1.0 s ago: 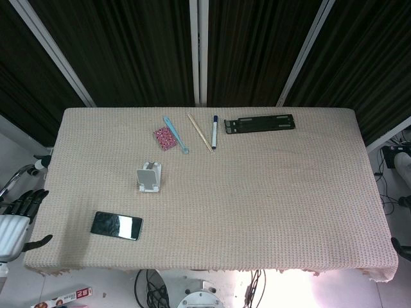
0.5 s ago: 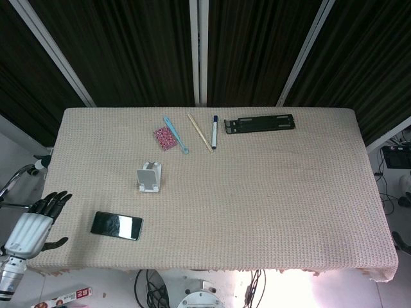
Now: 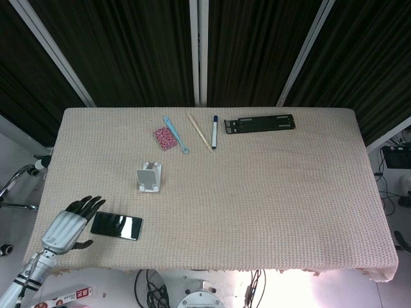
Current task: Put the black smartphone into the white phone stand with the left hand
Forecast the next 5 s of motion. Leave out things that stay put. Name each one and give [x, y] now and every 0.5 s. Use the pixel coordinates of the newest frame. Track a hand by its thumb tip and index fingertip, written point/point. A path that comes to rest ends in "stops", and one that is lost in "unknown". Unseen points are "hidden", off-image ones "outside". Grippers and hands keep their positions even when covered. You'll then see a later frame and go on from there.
black smartphone: [116, 226] [116, 226] [116, 226] [116, 226] [117, 226] [118, 225] [118, 225] [118, 222] [113, 214] [110, 181] [125, 173]
left robot hand: [92, 241]/[105, 200] [103, 243]/[122, 206] [102, 239]/[121, 205] [106, 239]/[124, 206] [107, 238]/[125, 206] [109, 237]/[126, 206] [109, 236]/[124, 210] [108, 234]/[116, 208] [101, 225]/[110, 198] [97, 187]/[112, 169] [111, 174]/[133, 165]
right robot hand: [396, 232]/[410, 194] [402, 234]/[410, 199] [403, 234]/[410, 200] [402, 235]/[410, 200] [402, 236]/[410, 201] [403, 236]/[410, 202] [403, 236]/[410, 202] [403, 237]/[410, 202] [403, 236]/[410, 202] [405, 236]/[410, 202] [406, 238]/[410, 204]

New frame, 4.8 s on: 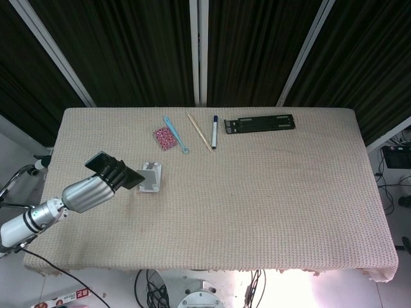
black smartphone: [115, 171] [140, 176] [149, 179] [153, 178] [147, 176] [143, 176] [145, 174] [143, 174] [142, 175] [144, 175] [148, 171]
left robot hand: [101, 174]/[122, 163] [127, 173]/[150, 169] [136, 175]/[159, 172] [140, 174]/[163, 172] [134, 172]/[158, 171] [130, 173]/[153, 172] [132, 169]/[156, 170] [130, 169]/[154, 170] [129, 170]/[153, 170] [131, 174]/[156, 173] [136, 179]/[161, 175]

